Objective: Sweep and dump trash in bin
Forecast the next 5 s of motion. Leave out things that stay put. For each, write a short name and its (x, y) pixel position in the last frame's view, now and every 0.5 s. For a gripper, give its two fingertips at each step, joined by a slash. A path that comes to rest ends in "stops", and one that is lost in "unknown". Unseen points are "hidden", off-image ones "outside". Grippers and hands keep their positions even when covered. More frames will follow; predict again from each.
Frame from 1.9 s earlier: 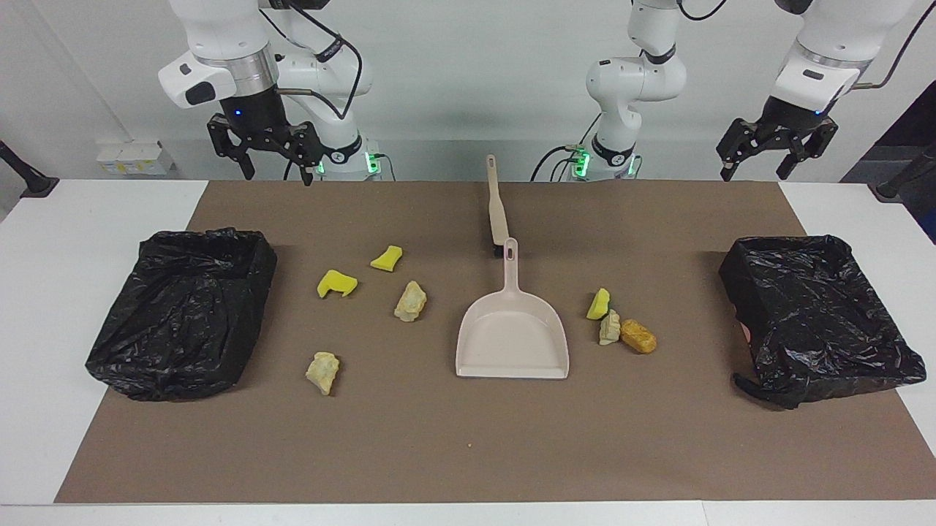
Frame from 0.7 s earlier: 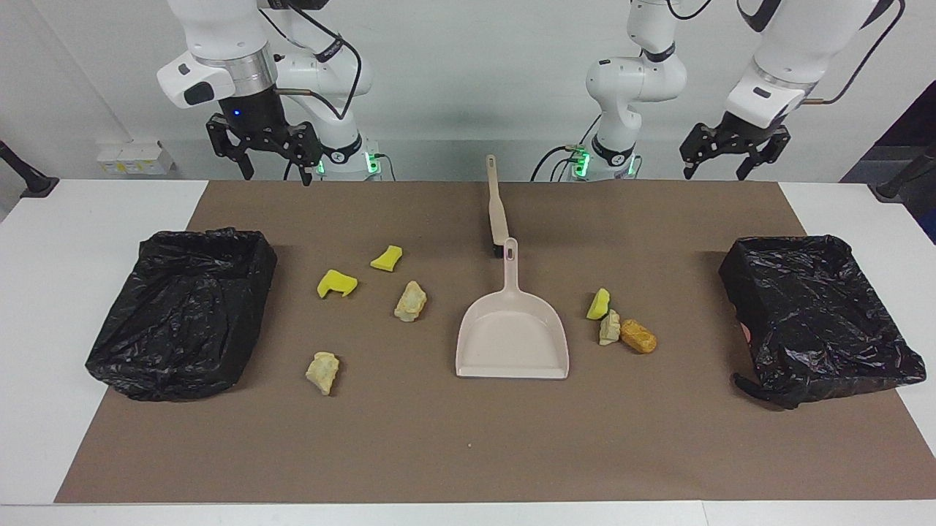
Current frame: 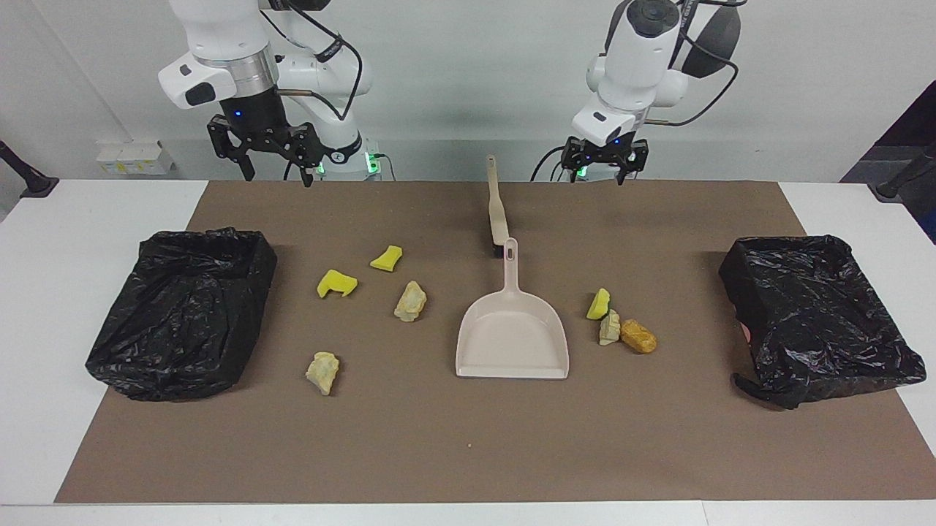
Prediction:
beige dustpan: (512, 327) (512, 327) (512, 327) (512, 327) (512, 327) (512, 327) (512, 327) (512, 327) (513, 327) (522, 327) (535, 326)
beige hand brush: (497, 209) (497, 209) (497, 209) (497, 209) hidden hidden hidden hidden hidden (584, 226) (642, 244)
robot's left gripper: (573, 180)/(616, 181) (507, 178)/(546, 180) (467, 174)/(501, 175) (471, 177)/(504, 179) (473, 186)/(502, 187) (476, 192)/(498, 192) (485, 192)/(494, 192) (501, 189)/(510, 189) (526, 185)/(536, 184) (576, 202)/(586, 201) (635, 214)/(646, 212)
robot's right gripper: (253, 178)/(307, 184) (300, 223)/(354, 225) (390, 254)/(439, 254) (451, 261)/(497, 261) (488, 275)/(530, 273) (492, 273)/(533, 271) (487, 274)/(526, 272) (484, 275)/(523, 272) (486, 278)/(522, 275) (506, 273)/(520, 272) (506, 273)/(519, 270)

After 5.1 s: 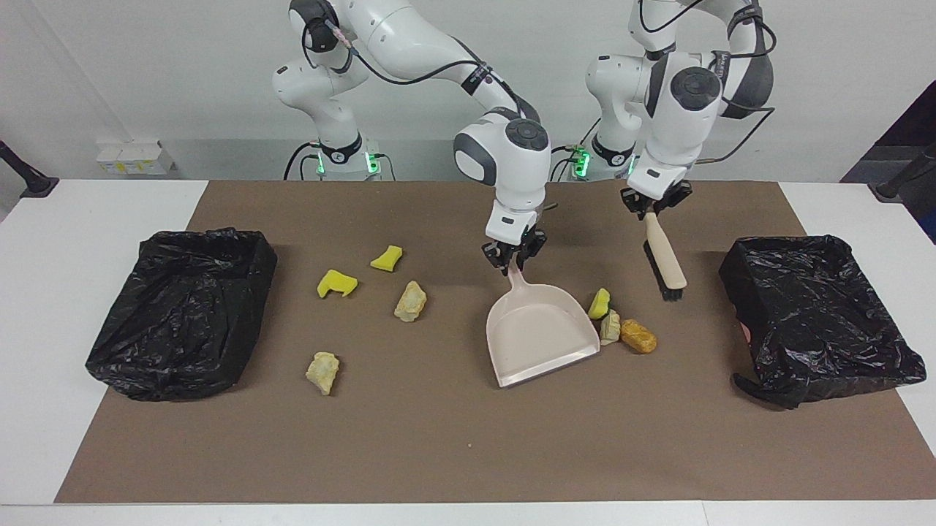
beige dustpan: (538, 326) (540, 330) (530, 332) (518, 328) (512, 326) (512, 326) (512, 324) (512, 319) (512, 316) stops
beige hand brush: (661, 250) (682, 288) (661, 288) (642, 294) (611, 293) (582, 287) (568, 278) (582, 266) (581, 256) (572, 249) (579, 244)
yellow and green sponge piece: (598, 304) (598, 304) (598, 304) (596, 303) (582, 297) (559, 291) (542, 287) (536, 280) (531, 275) (527, 273) (519, 272)
small pale beige chunk: (610, 327) (610, 327) (610, 327) (605, 326) (581, 319) (561, 311) (544, 308) (540, 307) (538, 305) (531, 305) (517, 307)
orange-brown nugget: (638, 336) (638, 336) (638, 336) (632, 336) (603, 336) (575, 333) (551, 332) (542, 333) (537, 332) stops
robot's left gripper: (646, 221)/(658, 219) (653, 262)/(664, 260) (635, 262)/(644, 259) (618, 269)/(628, 267) (587, 267)/(596, 265) (548, 260)/(558, 259) (544, 260)/(555, 261) (580, 247)/(591, 247) (555, 225)/(565, 225) (530, 219)/(539, 220) (579, 218)/(589, 217)
robot's right gripper: (505, 274)/(517, 270) (488, 288)/(498, 280) (472, 300)/(479, 290) (463, 308)/(466, 296) (458, 311)/(460, 300) (458, 311)/(460, 300) (457, 313)/(457, 301) (459, 312)/(458, 300) (458, 313)/(456, 301) (455, 318)/(452, 306) (446, 323)/(444, 311)

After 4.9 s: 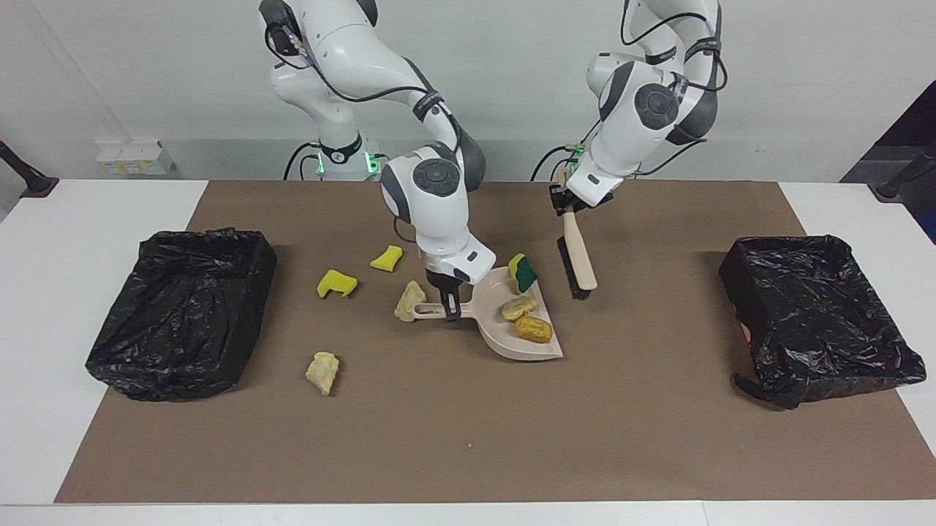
beige dustpan: (507, 314) (490, 317) (412, 310) (323, 300) (227, 286) (175, 284) (132, 299) (137, 298) (135, 289) (143, 285) (119, 276)
beige hand brush: (576, 244) (603, 247) (538, 226) (521, 225) stops
yellow and green sponge piece: (521, 272) (506, 273) (436, 268) (350, 262) (261, 251) (214, 251) (180, 274) (186, 277) (188, 273) (205, 285) (223, 289)
small pale beige chunk: (519, 307) (498, 312) (423, 307) (332, 299) (238, 286) (185, 284) (140, 299) (145, 298) (146, 291) (168, 307) (195, 307)
orange-brown nugget: (532, 329) (515, 333) (441, 329) (349, 320) (248, 307) (190, 305) (137, 326) (140, 329) (137, 321) (164, 337) (164, 336)
robot's left gripper: (574, 217)/(584, 216) (575, 211)/(585, 210) (517, 200)/(526, 199) (506, 203)/(515, 202) (506, 209)/(516, 208) (511, 220)/(537, 216) (553, 247)/(587, 241) (629, 252)/(666, 248) (680, 225)/(722, 220) (691, 189)/(736, 186) (690, 183)/(735, 179)
robot's right gripper: (448, 322)/(445, 310) (409, 325)/(408, 312) (331, 320)/(331, 306) (234, 312)/(236, 297) (148, 294)/(152, 280) (66, 279)/(76, 266) (47, 275)/(60, 262) (60, 264)/(74, 251) (59, 237)/(75, 226) (70, 234)/(87, 223) (43, 215)/(62, 204)

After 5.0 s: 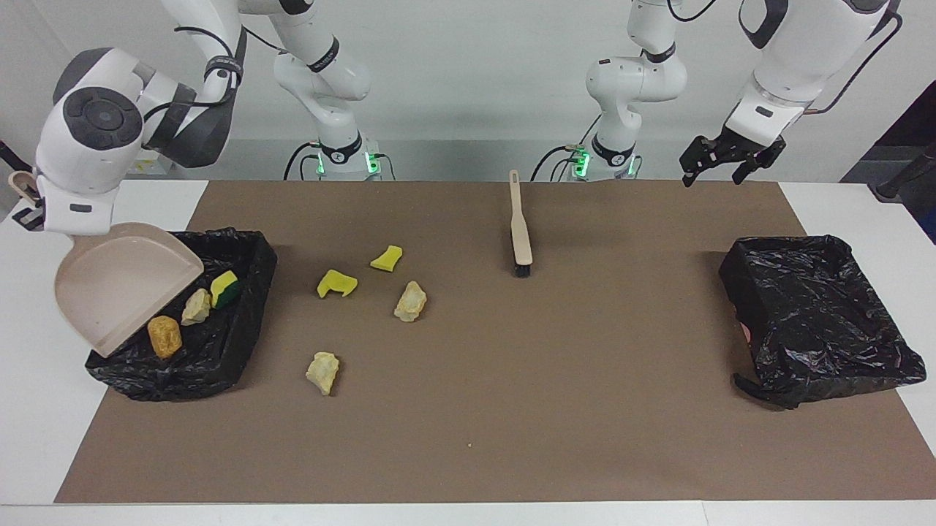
beige dustpan: (118, 276) (134, 282) (183, 309) (218, 324) (261, 341) (357, 385) (419, 420) (469, 424) (507, 407) (534, 386) (545, 368)
robot's right gripper: (43, 214)/(61, 203) (63, 227)/(81, 217) (111, 253)/(129, 243) (168, 262)/(187, 254) (253, 276)/(272, 272) (347, 318)/(365, 316) (423, 347)/(439, 347) (469, 359)/(485, 359) (501, 346)/(516, 345) (518, 316)/(533, 316) (532, 302)/(546, 302)

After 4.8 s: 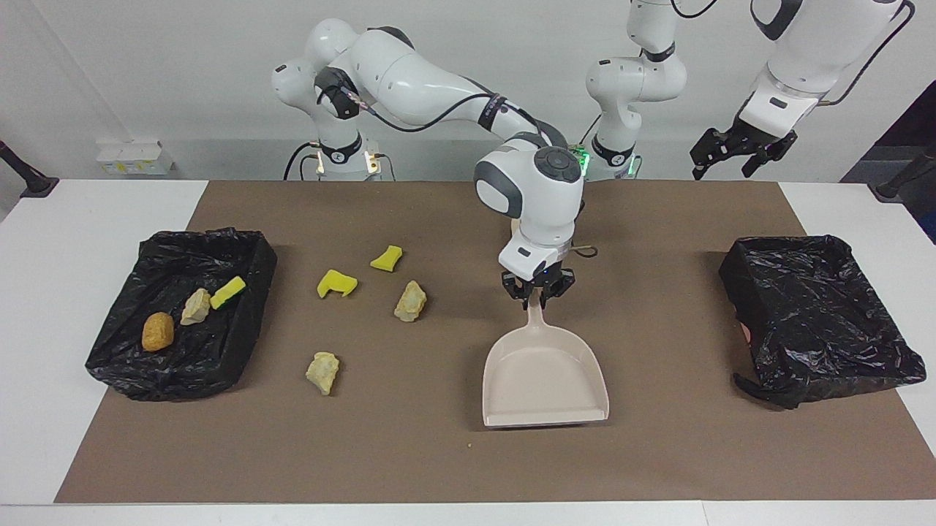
beige hand brush: (519, 229) (519, 229) hidden hidden (519, 229) (519, 229) (519, 229) (519, 229) (519, 229) (519, 229) (497, 221)
robot's left gripper: (700, 176)/(746, 173) (705, 188)/(751, 185) (702, 192)/(749, 189) (703, 194)/(749, 190) (702, 241)/(745, 235) (631, 284)/(674, 280) (552, 312)/(592, 307) (518, 304)/(558, 302) (513, 298)/(552, 297) (518, 300)/(551, 299) (527, 302)/(541, 302)
robot's right gripper: (527, 306)/(542, 306) (530, 303)/(545, 303) (526, 305)/(544, 305) (510, 295)/(550, 295) (482, 228)/(525, 228) (466, 201)/(503, 201) (474, 188)/(508, 187) (491, 193)/(522, 192) (502, 198)/(528, 196) (511, 199)/(520, 198) (493, 192)/(503, 192)

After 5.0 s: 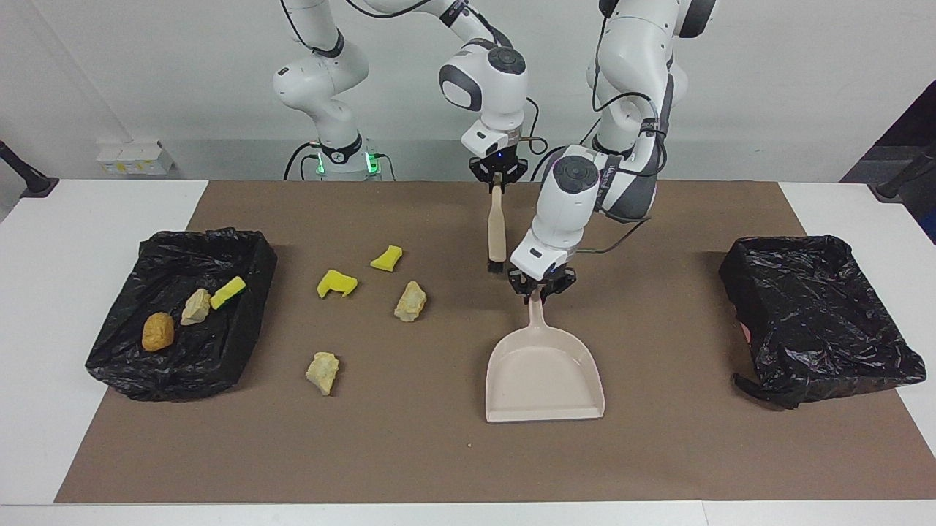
beige dustpan: (543, 368) (535, 373) (545, 365) (547, 316) (543, 288) (538, 285) (528, 282) (524, 283) stops
beige hand brush: (496, 221) (467, 223) (420, 227) (366, 236) (335, 240) (341, 249) (385, 273) (435, 273) (478, 248) (495, 225) (450, 227)
arch-shaped yellow sponge piece: (336, 283) (336, 283) (336, 283) (336, 283) (336, 283) (347, 290) (389, 310) (441, 314) (496, 299) (535, 283) (536, 284)
small yellow sponge piece: (386, 259) (386, 259) (386, 259) (386, 259) (386, 259) (386, 259) (402, 259) (420, 269) (426, 275) stops
pale beige chunk: (411, 301) (411, 301) (411, 301) (411, 301) (411, 301) (411, 301) (422, 302) (458, 300) (487, 294) (501, 290) (502, 291)
robot's left gripper: (528, 302)/(541, 302) (548, 308)/(561, 312) (607, 289)/(619, 298) (620, 258)/(626, 269) (605, 259)/(610, 270) (601, 257)/(607, 268) (584, 251)/(590, 262) stops
robot's right gripper: (492, 191)/(501, 192) (453, 195)/(463, 196) (409, 200)/(418, 204) (379, 206)/(387, 212) (355, 207)/(362, 213) (368, 218)/(376, 223) (406, 238)/(415, 242) (450, 237)/(460, 239) (482, 211)/(492, 211) (481, 190)/(491, 189) (440, 190)/(451, 189)

